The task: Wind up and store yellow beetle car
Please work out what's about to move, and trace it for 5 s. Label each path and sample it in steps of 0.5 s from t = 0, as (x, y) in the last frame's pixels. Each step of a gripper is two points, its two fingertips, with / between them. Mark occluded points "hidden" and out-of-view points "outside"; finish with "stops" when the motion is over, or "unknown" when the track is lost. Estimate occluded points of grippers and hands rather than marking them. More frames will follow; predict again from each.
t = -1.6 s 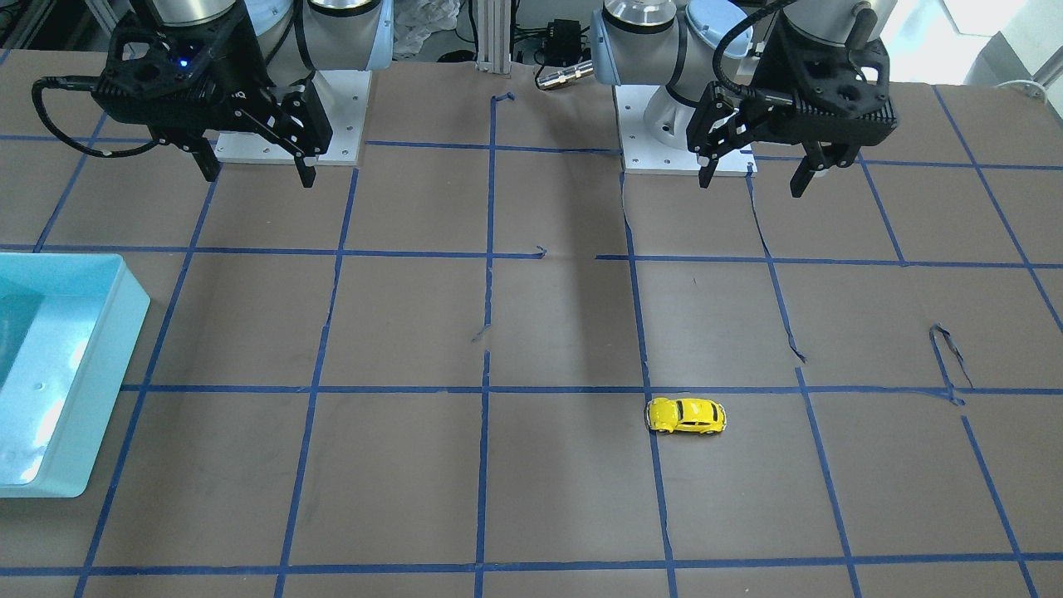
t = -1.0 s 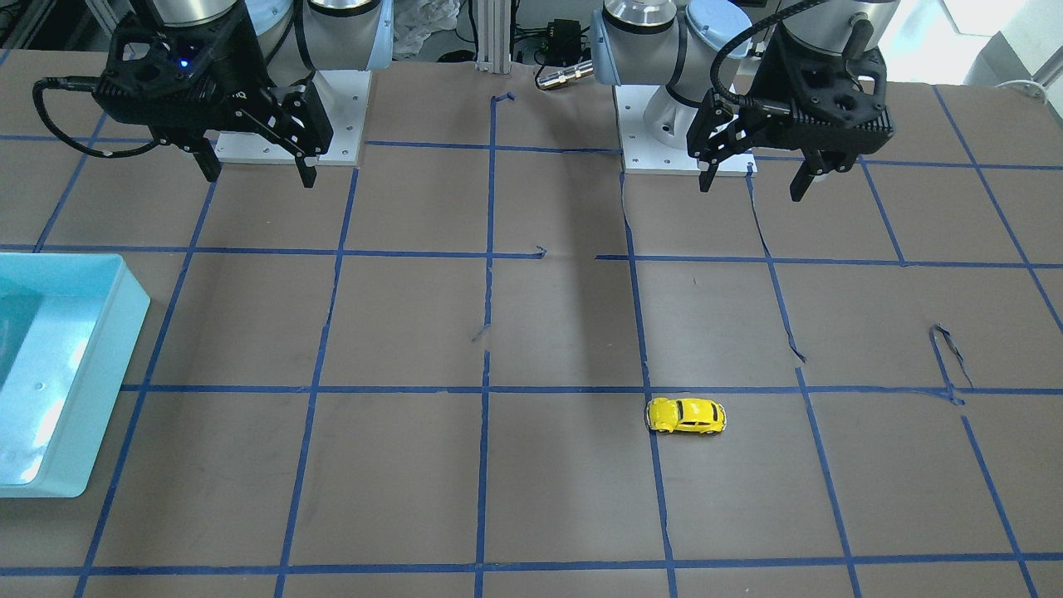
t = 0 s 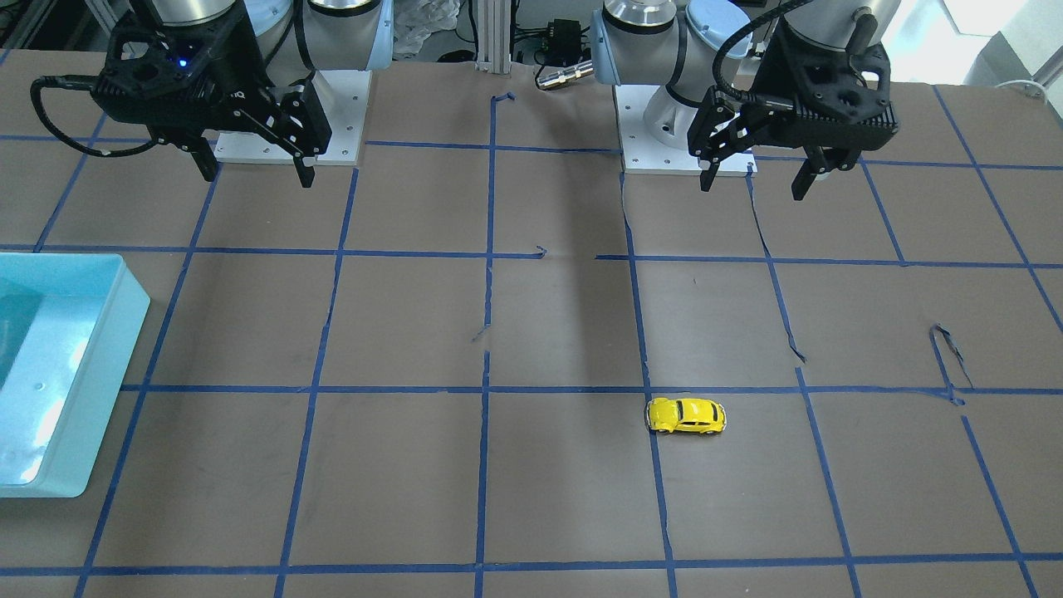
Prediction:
robot's left gripper: (790, 195)/(707, 187) (789, 195)/(705, 187) (789, 195)/(705, 187) (789, 195)/(706, 187) (791, 196)/(707, 187) (782, 227)/(700, 207) (746, 313)/(687, 266) (714, 381)/(690, 320) (706, 413)/(699, 352) (704, 433)/(694, 374) (700, 442)/(690, 386)

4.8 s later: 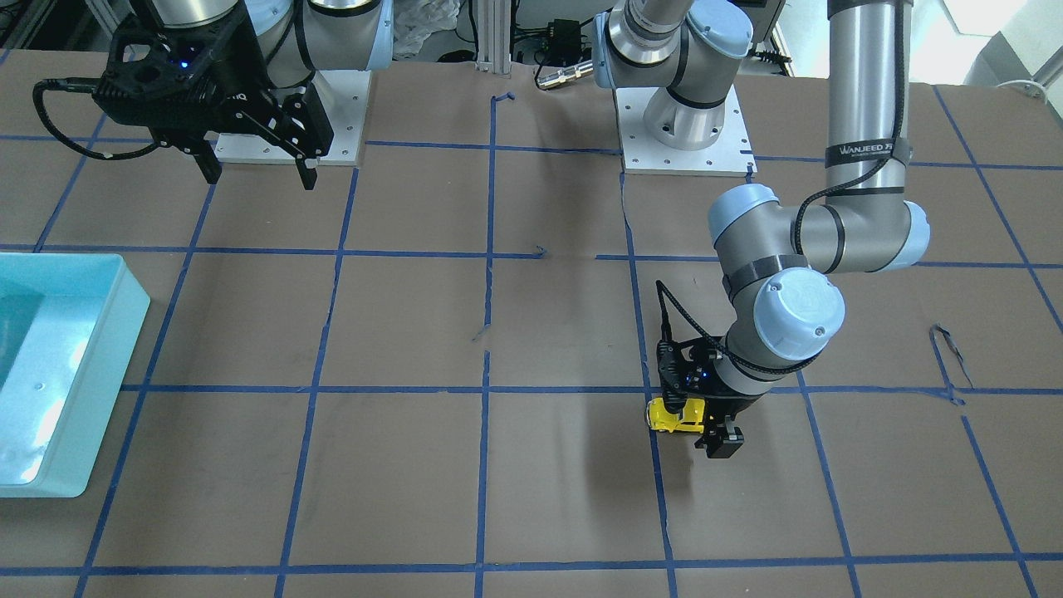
yellow beetle toy car: (686, 415) (686, 415) (686, 415) (696, 414) (715, 412) (734, 411) (739, 410) (740, 409) (594, 422) (349, 444) (138, 464)
robot's left gripper: (701, 443)/(691, 386) (699, 442)/(687, 388) (691, 433)/(681, 385) (687, 426)/(680, 388) (693, 422)/(689, 395) (726, 425)/(722, 398) (772, 425)/(767, 398) (800, 431)/(789, 385) (807, 434)/(793, 379) (783, 422)/(764, 363) (750, 370)/(719, 309)

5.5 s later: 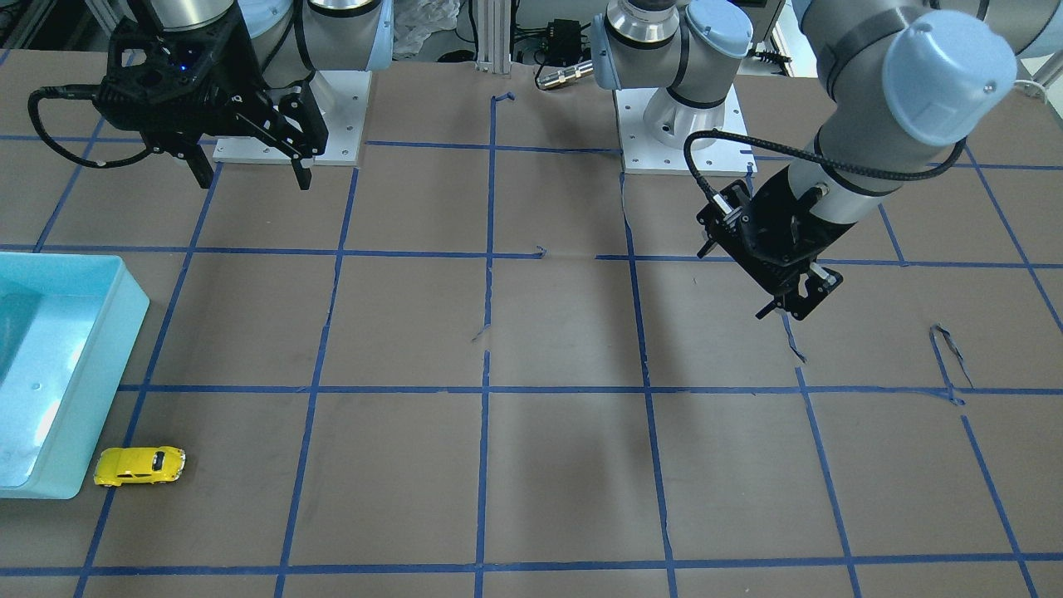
yellow beetle toy car: (140, 465) (140, 465) (140, 465) (140, 465) (140, 465) (140, 465) (140, 461) (141, 454) (78, 412) (6, 364) (13, 366)
robot's left gripper: (758, 310)/(704, 255) (756, 243)/(685, 203) (757, 221)/(672, 208) (777, 219)/(692, 213) (799, 196)/(712, 192) stops
robot's right gripper: (302, 185)/(212, 184) (297, 239)/(210, 241) (296, 322)/(216, 348) (237, 368)/(181, 425) (158, 403)/(129, 470) (144, 429)/(127, 495) (151, 433)/(139, 488) (149, 441)/(142, 473) (119, 405)/(108, 440) (3, 353)/outside (18, 346)/(1, 375)

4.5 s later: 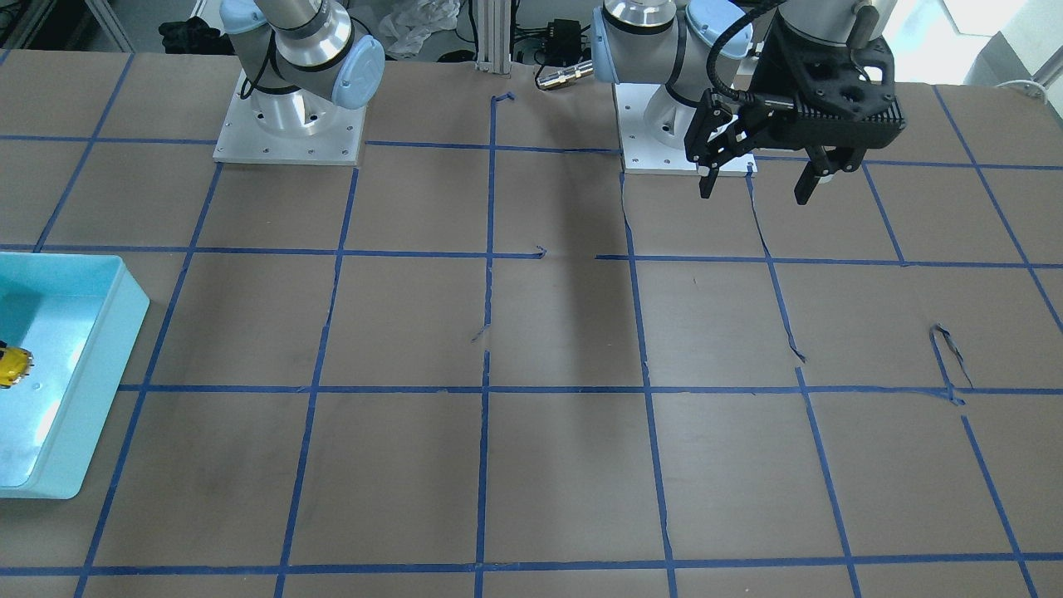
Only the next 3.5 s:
yellow beetle toy car: (3, 362) (14, 366) (24, 371) stops
robot's right gripper: (1, 352)/outside (20, 346)/(4, 375) (45, 350)/(30, 378) (10, 301)/outside (14, 231)/outside (177, 205)/(88, 248) (292, 201)/(198, 217) (296, 220)/(198, 227)

